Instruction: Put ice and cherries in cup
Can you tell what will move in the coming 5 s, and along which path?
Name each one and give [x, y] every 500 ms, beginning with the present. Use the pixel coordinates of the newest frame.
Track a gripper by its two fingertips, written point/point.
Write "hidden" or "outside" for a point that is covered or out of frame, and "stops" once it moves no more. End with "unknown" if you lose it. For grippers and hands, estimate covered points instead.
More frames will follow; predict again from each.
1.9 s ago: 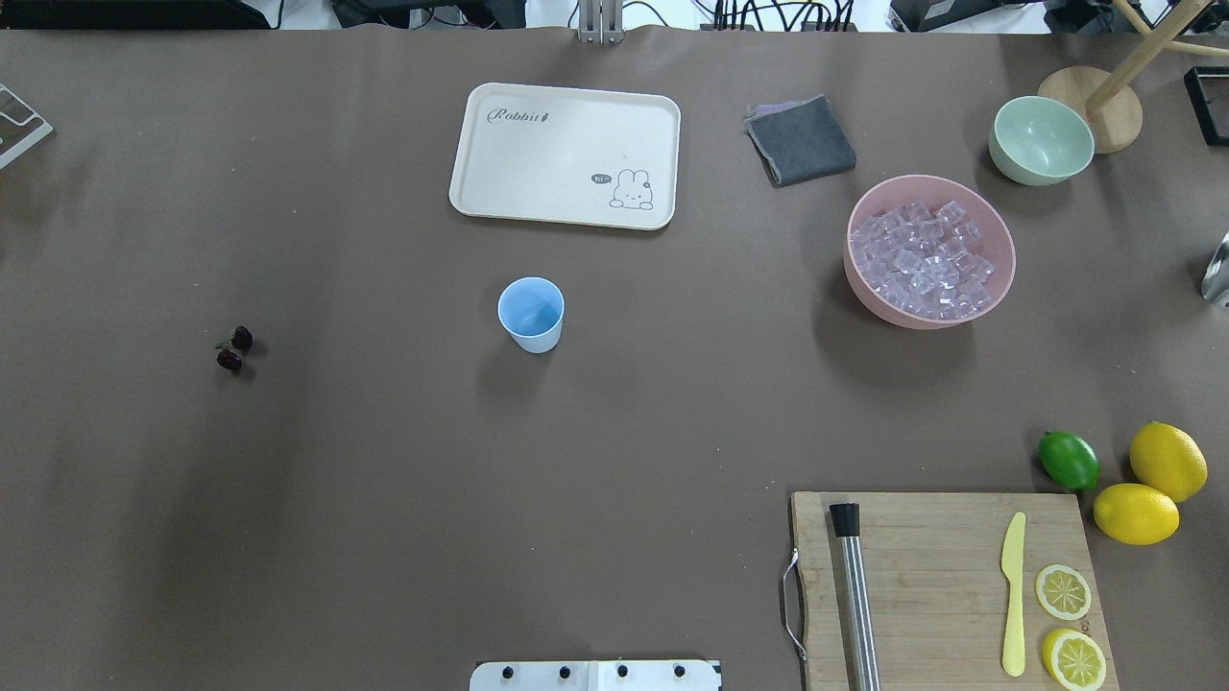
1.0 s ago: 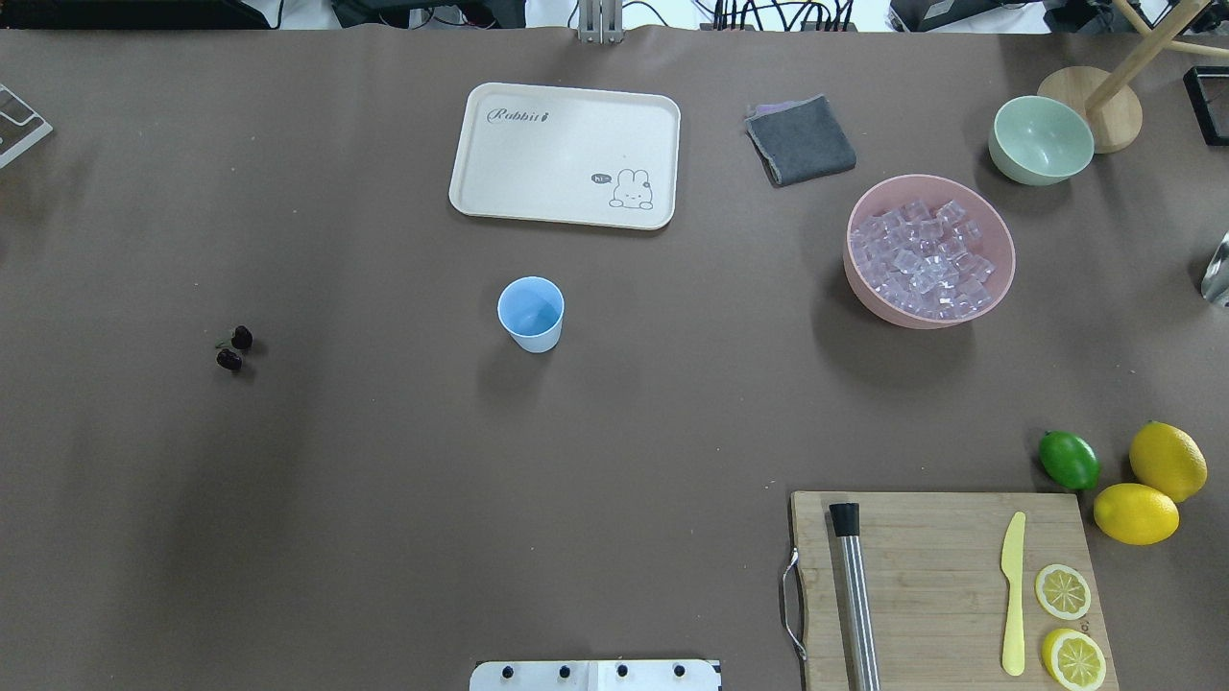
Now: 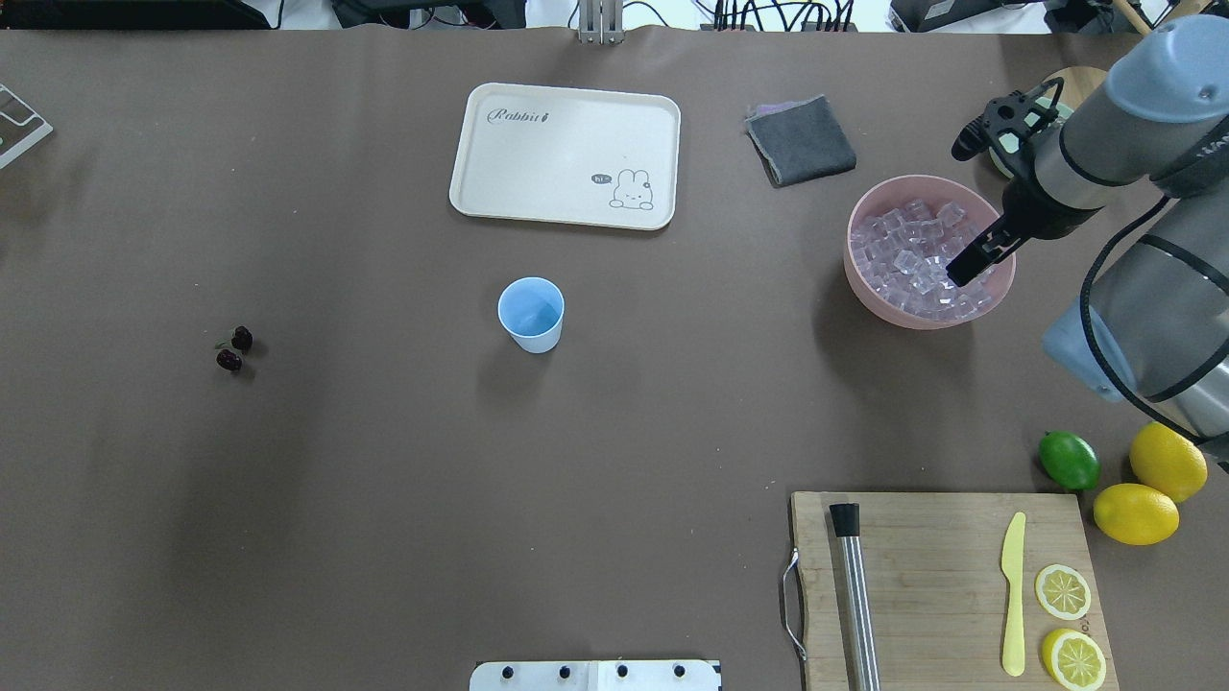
clear ice cube: [920, 288] [920, 288] [920, 288] [920, 288] [920, 288] [863, 263] [800, 236] [623, 286] [533, 322] [521, 327] hidden
robot's right gripper: [955, 279]/[1008, 238] [926, 285]/[974, 245] [916, 279]/[962, 245] [913, 290]/[952, 262] [917, 288]/[941, 271] [917, 251]/[942, 236] [785, 231]/[818, 222] [599, 293]/[636, 290] [511, 320]/[548, 319] stops

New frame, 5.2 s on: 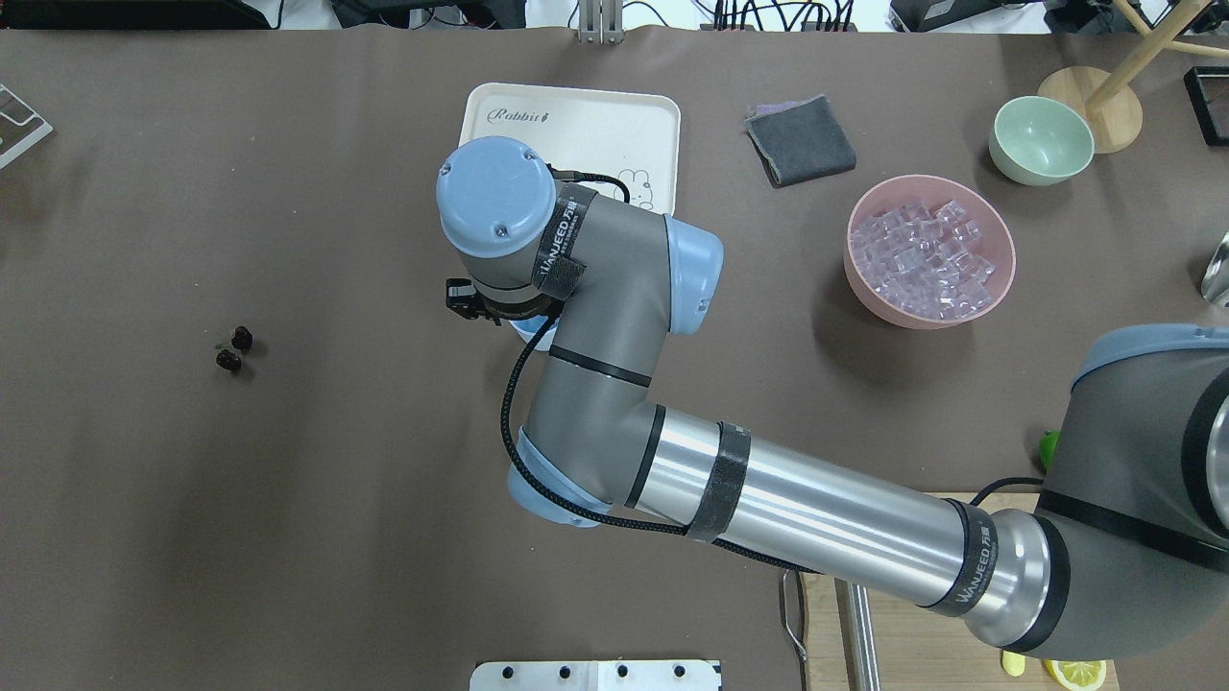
clear ice cube: [908, 257] [908, 257] [908, 257] [908, 257] [908, 257] [908, 257] [910, 256] [911, 255] [898, 253] [739, 246] [579, 279]
robot's right gripper: [500, 316]/[550, 315] [558, 281]/[632, 277] [791, 249]/[854, 233] [898, 218]/[946, 205] [906, 232]/[944, 221] [906, 250]/[942, 237] [894, 273]/[924, 260] [900, 272]/[914, 265] [902, 246]/[917, 240] [728, 250]/[746, 247] [562, 285]/[582, 284]

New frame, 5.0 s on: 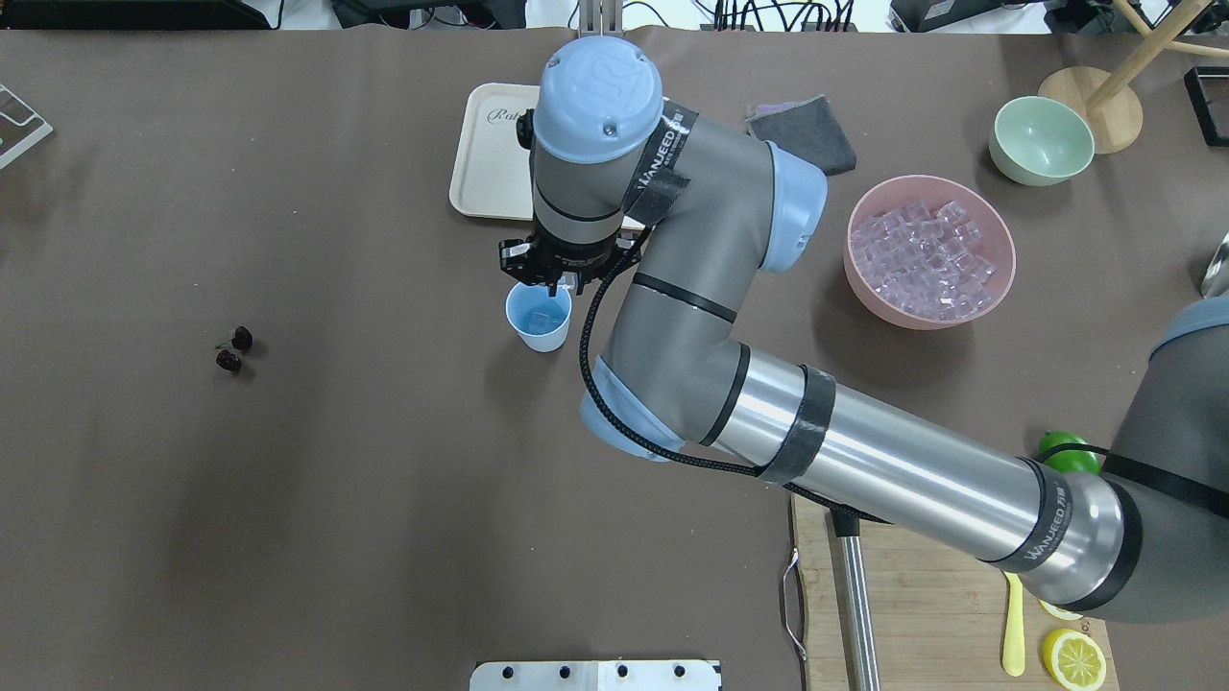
clear ice cube: [565, 282] [550, 301] [541, 315] stops
robot's left gripper: outside outside outside outside outside outside [13, 193]/[88, 194] [135, 252]/[205, 260] [202, 320]/[262, 336] [229, 336]/[262, 345] [241, 338]/[255, 342]
robot's right gripper: [556, 287]/[576, 286] [528, 302]/[549, 300] [516, 292]/[583, 286] [694, 165]/[769, 159] [1081, 25]/[1154, 18] outside outside outside outside outside outside

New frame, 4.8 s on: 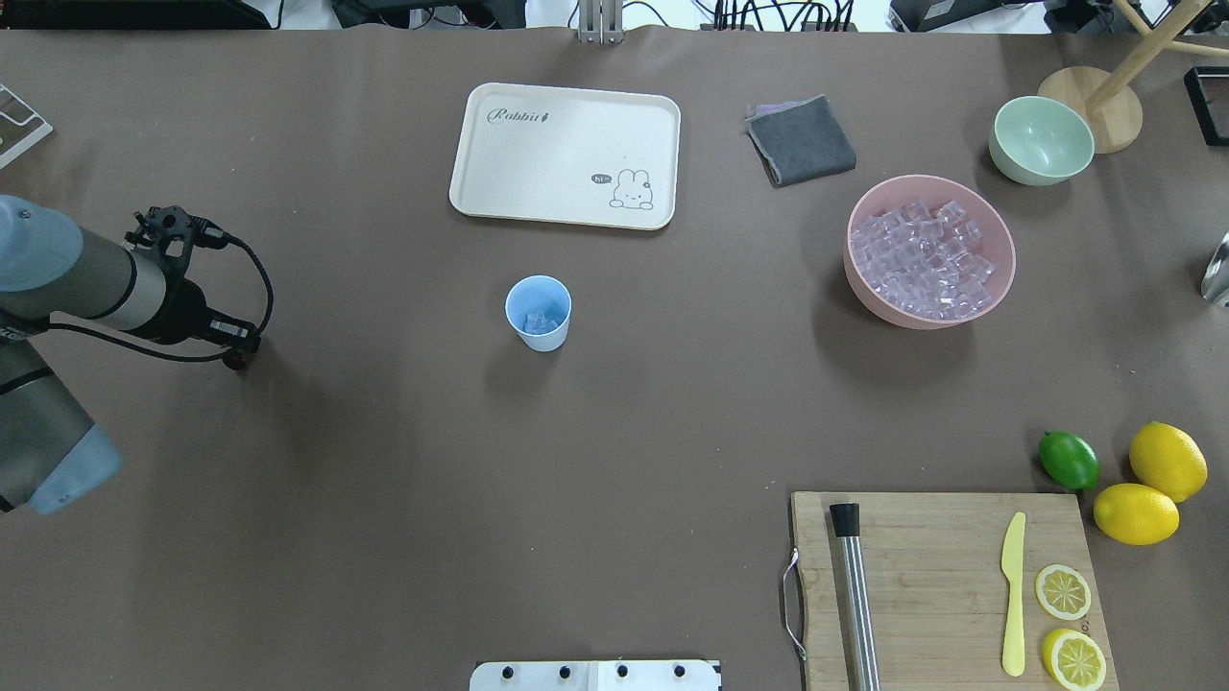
pair of dark cherries: [238, 351] [249, 328] [360, 269] [519, 271] [536, 309] stops
robot's left gripper: [240, 340]/[255, 344] [236, 311]/[250, 314] [336, 244]/[353, 244] [495, 253]/[513, 251] [519, 269]/[541, 265] [437, 247]/[511, 231] [147, 114]/[225, 98] outside outside outside outside

